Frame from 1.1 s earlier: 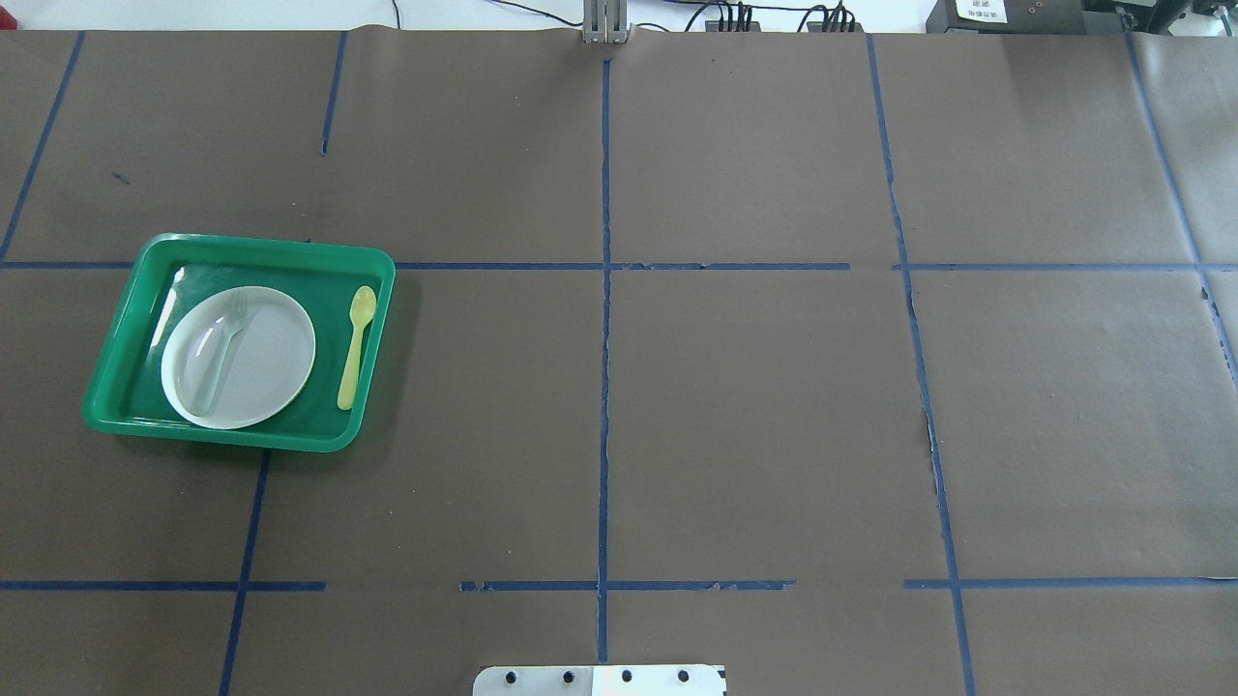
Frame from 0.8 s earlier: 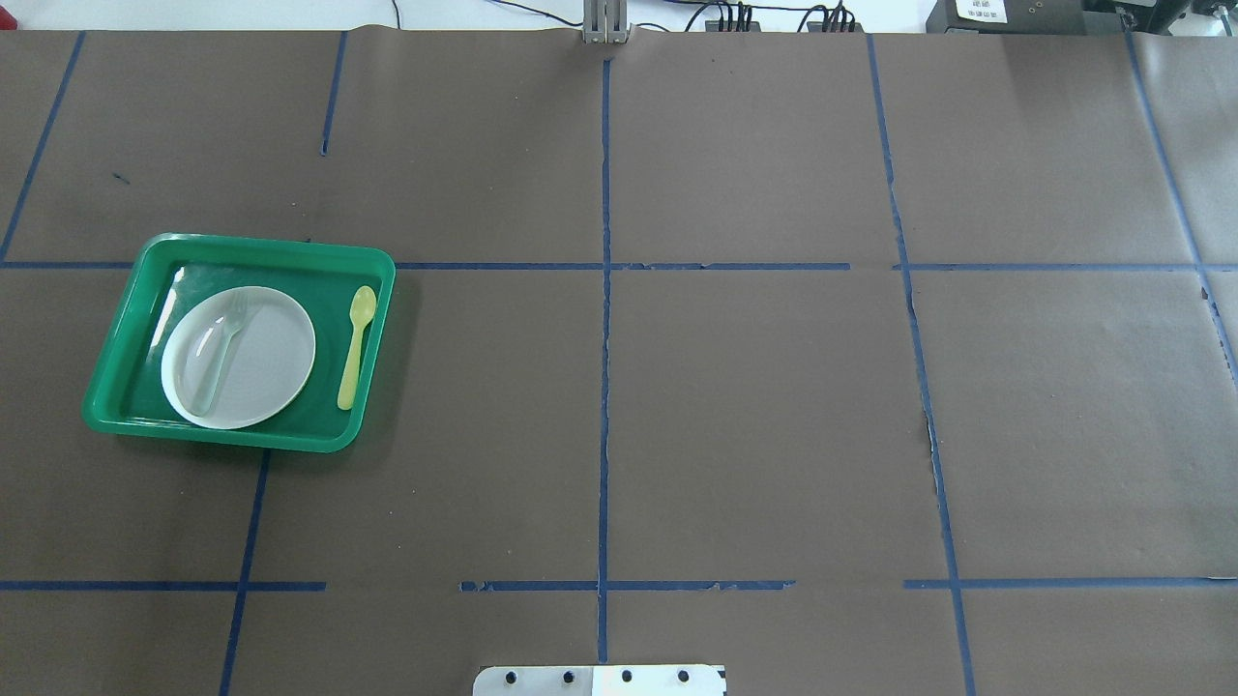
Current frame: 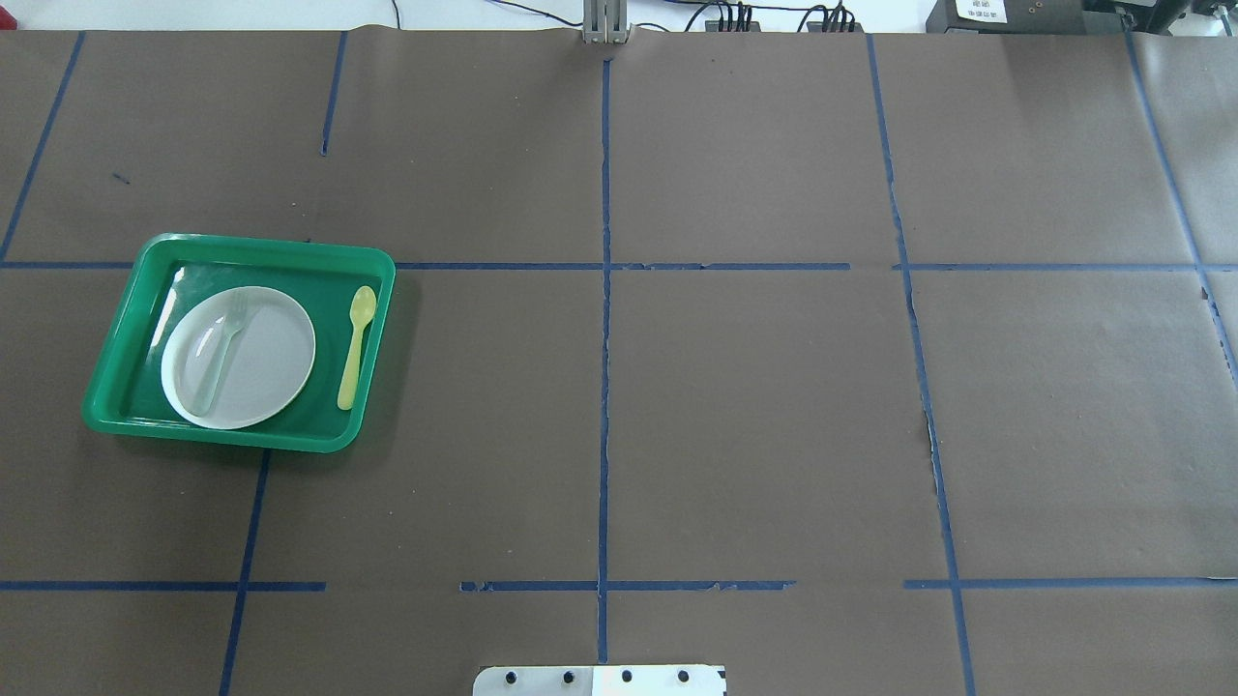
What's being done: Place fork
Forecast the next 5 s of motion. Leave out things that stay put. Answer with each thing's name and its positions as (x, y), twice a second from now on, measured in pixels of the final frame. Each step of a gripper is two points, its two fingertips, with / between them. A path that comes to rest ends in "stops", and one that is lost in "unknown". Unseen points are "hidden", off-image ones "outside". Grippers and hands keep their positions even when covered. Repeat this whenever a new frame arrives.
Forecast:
pale translucent plastic fork: (222, 350) (222, 350) (222, 350) (222, 350) (223, 350) (224, 352) (221, 345) (216, 337) (180, 319) (147, 325) (150, 330)
robot's left gripper: outside outside/(27, 274) (113, 325)/(188, 328) (190, 365)/(259, 367) (199, 370)/(266, 373) (201, 371)/(264, 375) (221, 370)/(248, 373) (221, 364)/(235, 365) (169, 339)/(183, 340) (129, 345)/(144, 347) (120, 346)/(158, 350)

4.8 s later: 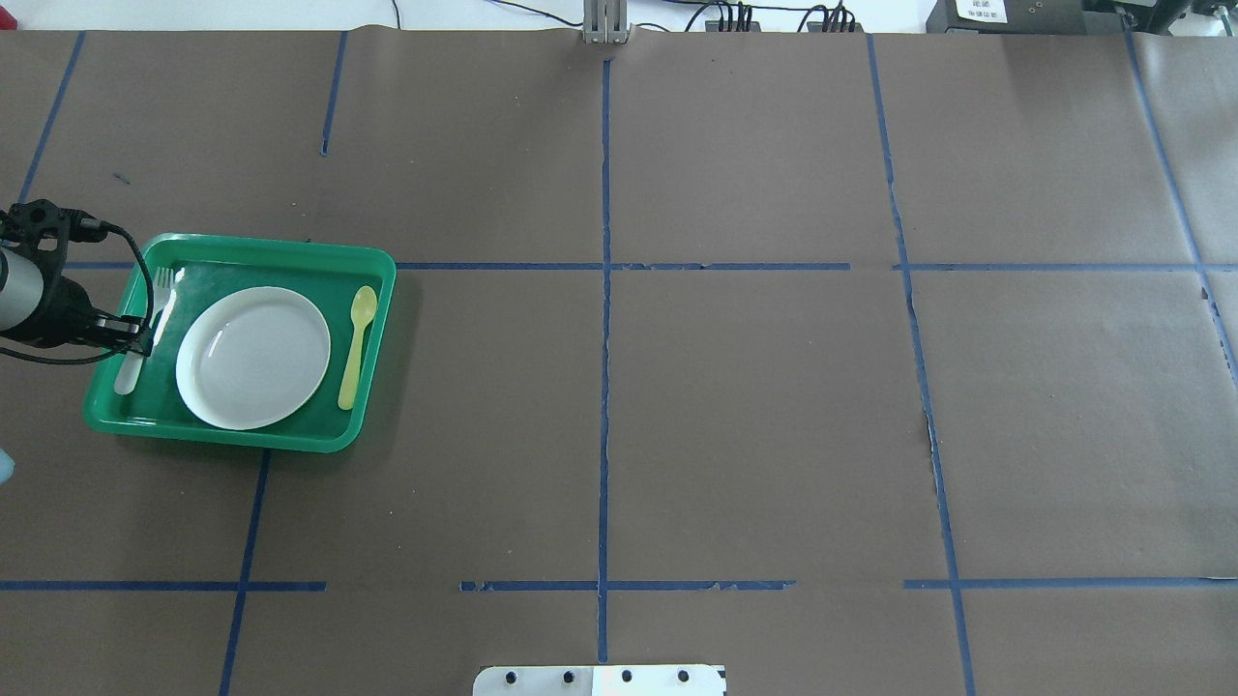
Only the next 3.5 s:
robot's left gripper: (128, 347)/(148, 349) (68, 306)/(133, 315) outside outside outside stops

